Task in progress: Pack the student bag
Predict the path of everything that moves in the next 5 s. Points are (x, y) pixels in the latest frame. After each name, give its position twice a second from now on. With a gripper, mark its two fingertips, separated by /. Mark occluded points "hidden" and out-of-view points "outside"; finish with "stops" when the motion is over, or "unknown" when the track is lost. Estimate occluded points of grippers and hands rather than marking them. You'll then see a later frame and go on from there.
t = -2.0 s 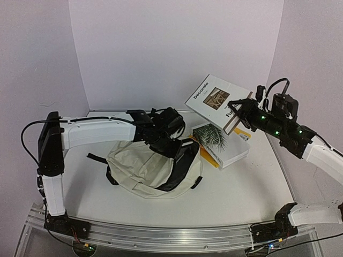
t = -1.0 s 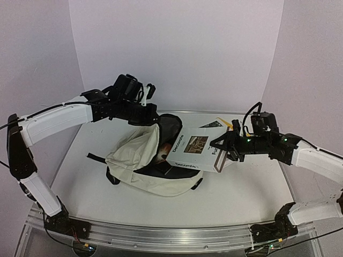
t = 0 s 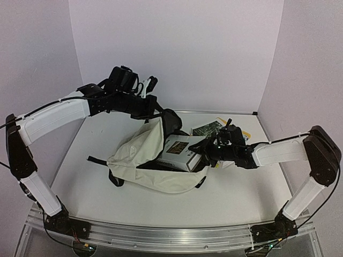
cream backpack: (155, 159) (154, 157) (152, 155) (149, 153) (147, 152) (146, 151) (146, 151) (146, 151) (146, 151) (143, 150) (138, 149)
white Decorate Furniture book: (180, 152) (177, 150) (174, 147) (168, 146) (161, 146) (163, 147) (164, 148) (165, 148) (164, 148) (159, 147) (149, 147)
left gripper: (163, 111)/(161, 115) (158, 111)/(157, 114) (153, 111)/(152, 114) (153, 110)/(151, 113) (155, 108)/(154, 111) (155, 108)/(154, 111) (155, 108)/(153, 111) (155, 108)/(153, 111) (155, 108)/(153, 111) stops
right gripper: (188, 148)/(192, 155) (184, 144)/(189, 152) (180, 138)/(186, 149) (174, 137)/(181, 148) (167, 139)/(173, 150) (169, 137)/(180, 148) (171, 135)/(187, 146) (176, 135)/(191, 146) (176, 141)/(189, 149) (171, 145)/(184, 153) (163, 138)/(171, 147)

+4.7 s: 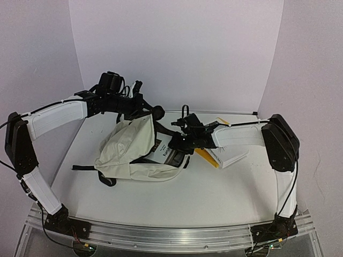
cream backpack: (141, 150) (137, 149) (135, 149) (135, 150) (135, 152) (135, 152) (135, 152) (135, 152) (135, 152) (134, 150) (133, 149)
white Decorate Furniture book: (156, 147) (144, 147) hidden (136, 147) stops
white book with palm leaf: (220, 143) (220, 143) (220, 143) (220, 143) (220, 143) (220, 143) (220, 143) (220, 142) (220, 140) (223, 114) (196, 121)
left gripper: (154, 109)/(152, 112) (156, 112)/(154, 114) (157, 112)/(156, 115) (134, 111)/(133, 114) (115, 127)/(113, 129) (113, 132)/(111, 134) (113, 132)/(111, 134) (112, 131)/(111, 133) (112, 131)/(110, 133) (117, 115)/(115, 118) (123, 108)/(121, 111)
right gripper: (168, 146)/(181, 154) (160, 133)/(165, 142) (152, 129)/(154, 140) (150, 124)/(159, 136) (183, 120)/(192, 134) (236, 139)/(250, 155) (235, 146)/(243, 162) (234, 146)/(239, 159) (234, 146)/(237, 155) (241, 117)/(245, 125) (222, 119)/(227, 127)

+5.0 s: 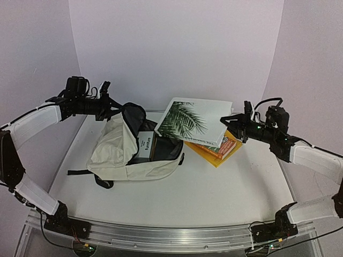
cream backpack: (133, 149) (133, 148) (131, 147) (127, 147) (126, 148) (131, 149) (132, 149) (132, 149) (130, 149) (126, 149) (125, 149)
white book with palm leaf: (194, 122) (172, 137) (156, 140) (139, 141) hidden (125, 143) (128, 143) (128, 143) (123, 143) (117, 143) (118, 143)
left gripper: (123, 107)/(122, 110) (128, 104)/(126, 108) (134, 104)/(132, 107) (140, 106)/(139, 109) (148, 110)/(146, 113) (148, 108)/(147, 111) (140, 104)/(138, 107) (141, 104)/(139, 107) (142, 106)/(140, 109) (141, 108)/(139, 111) (117, 108)/(116, 112)
right gripper: (220, 119)/(226, 127) (197, 132)/(201, 137) (176, 135)/(180, 141) (155, 135)/(159, 141) (145, 132)/(148, 138) (143, 134)/(149, 145) (149, 137)/(160, 148) (150, 145)/(163, 156) (146, 147)/(157, 157) (140, 148)/(151, 157) (187, 116)/(197, 125)

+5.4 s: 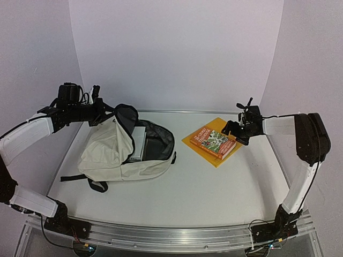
orange paperback book: (213, 142) (213, 143) (210, 142) (208, 140) (205, 138) (201, 118) (183, 104) (180, 117) (183, 144) (197, 146) (201, 143)
large yellow book: (217, 142) (217, 142) (216, 144) (215, 147) (214, 149) stops
left gripper: (115, 110)/(114, 114) (115, 111)/(114, 115) (115, 112)/(112, 118) (116, 114)/(111, 123) (117, 115)/(110, 127) (133, 92)/(122, 105) (157, 90)/(150, 106) (165, 95)/(159, 112) (169, 100)/(163, 117) (170, 111)/(161, 127) (167, 120)/(155, 133)
right gripper: (222, 132)/(236, 140) (218, 134)/(231, 140) (217, 135)/(227, 139) (217, 135)/(224, 139) (217, 135)/(220, 138) (213, 114)/(216, 117) (199, 96)/(202, 100) (195, 87)/(198, 90) (196, 82)/(198, 84) (193, 111)/(203, 120) (192, 138)/(207, 143)

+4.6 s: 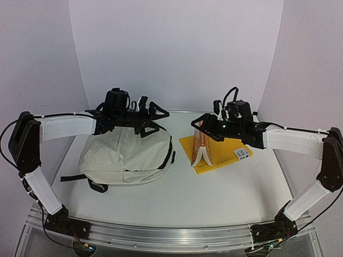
white book with palm leaf: hidden hidden hidden hidden hidden hidden (124, 147) (130, 150) stops
orange paperback book: (202, 143) (201, 143) (200, 141) (208, 134) (217, 126) (209, 127) (185, 138) (165, 150) (154, 161) (143, 160) (137, 153)
left gripper: (169, 115)/(159, 130) (167, 122)/(154, 135) (162, 123)/(148, 134) (171, 136)/(159, 141) (180, 150)/(172, 149) (165, 144)/(161, 144) (149, 127)/(147, 129) (132, 112)/(130, 115) (133, 112)/(131, 115) (137, 114)/(134, 118) (137, 113)/(135, 116)
right gripper: (191, 124)/(205, 135) (193, 144)/(208, 146) (198, 145)/(204, 147) (208, 138)/(213, 141) (218, 131)/(222, 134) (212, 132)/(216, 134) (192, 141)/(195, 144) (173, 151)/(177, 153) (162, 161)/(166, 163) (146, 157)/(150, 159) (142, 144)/(148, 150)

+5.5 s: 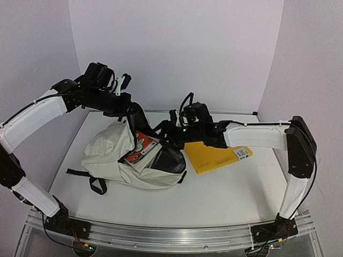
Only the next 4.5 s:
cream backpack: (132, 154) (132, 154) (132, 154) (133, 153) (133, 153) (133, 152) (133, 153) (133, 153) (131, 152) (120, 148)
white book with palm leaf: (132, 149) (132, 149) (132, 149) (131, 148) (131, 147) (131, 147) (131, 148) (131, 148) (130, 146) (119, 142)
orange paperback book: (139, 150) (141, 153) (137, 152) hidden hidden hidden hidden hidden (122, 144) (111, 139)
large yellow book: (215, 150) (215, 150) (215, 150) (215, 150) (215, 150) (215, 150) (215, 150) (215, 150) (214, 150) (205, 150)
left gripper: (134, 109)/(132, 112) (134, 109)/(132, 112) (135, 109)/(132, 112) (140, 110)/(138, 113) (145, 111)/(143, 114) (131, 108)/(129, 111) (122, 114)/(120, 117) (115, 118)/(113, 121) (110, 117)/(108, 120) (99, 114)/(97, 117)
right gripper: (153, 131)/(162, 143) (160, 149)/(169, 156) (153, 154)/(163, 159) (146, 145)/(154, 151) (138, 135)/(145, 141) (154, 138)/(164, 145) (205, 133)/(217, 142) (243, 135)/(256, 145) (242, 144)/(252, 152) (231, 155)/(240, 161)

